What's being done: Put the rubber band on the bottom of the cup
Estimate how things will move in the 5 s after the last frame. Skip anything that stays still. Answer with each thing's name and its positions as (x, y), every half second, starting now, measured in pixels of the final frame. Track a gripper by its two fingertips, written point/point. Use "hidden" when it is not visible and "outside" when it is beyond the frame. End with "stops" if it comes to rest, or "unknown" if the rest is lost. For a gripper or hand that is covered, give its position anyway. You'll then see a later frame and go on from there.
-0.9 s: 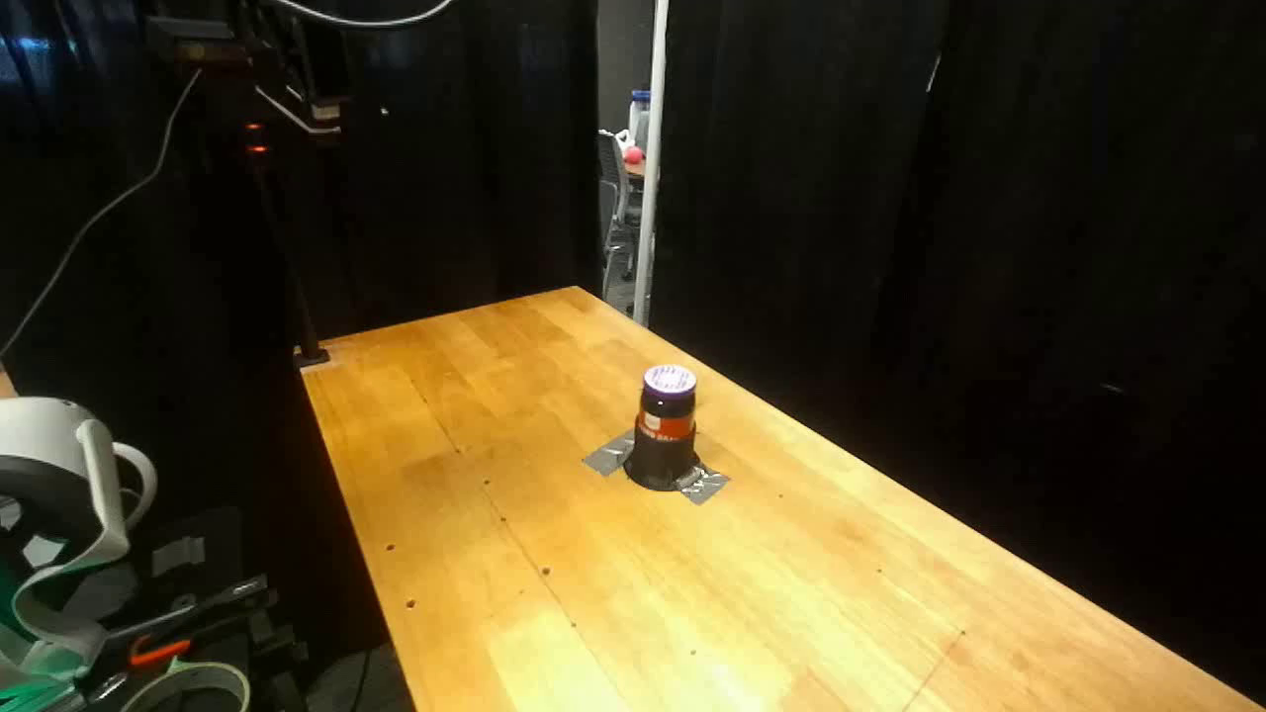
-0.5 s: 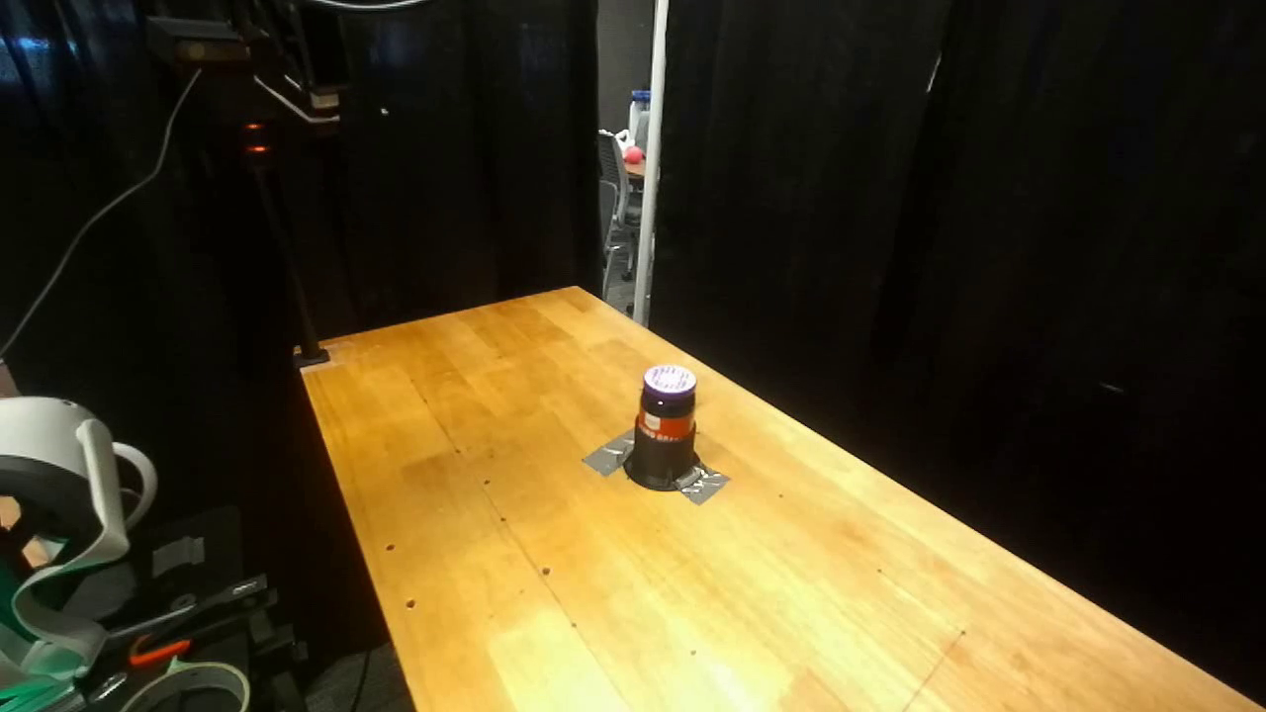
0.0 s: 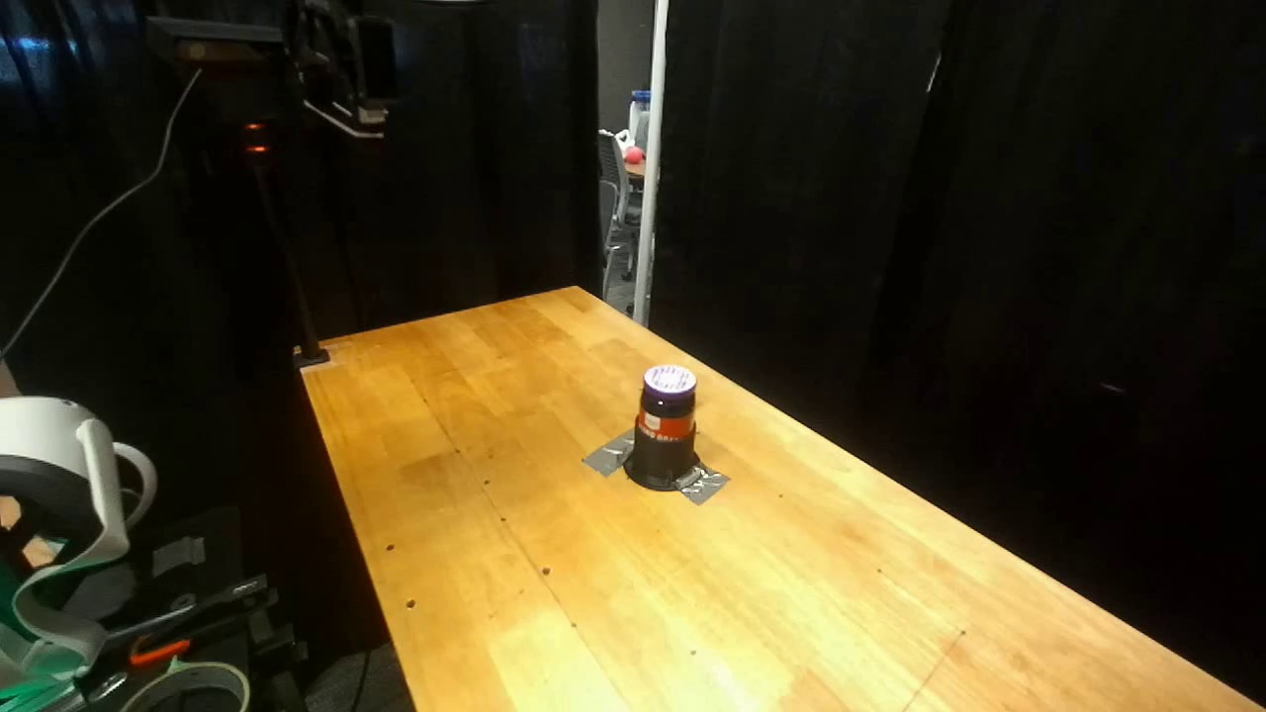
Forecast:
thin pale rubber band: (344, 121) (506, 186) (636, 270) (692, 333) (692, 365) (689, 382) (672, 382) (661, 387) stops
gripper: (370, 145)/(324, 114) (528, 207)/(488, 184) (655, 290)/(615, 265) (712, 356)/(673, 327) (713, 392)/(675, 361) (708, 405)/(672, 372) (684, 412)/(653, 374) (661, 420)/(635, 378) (637, 439)/(621, 407) (626, 427)/(623, 420) (632, 409)/(632, 409)

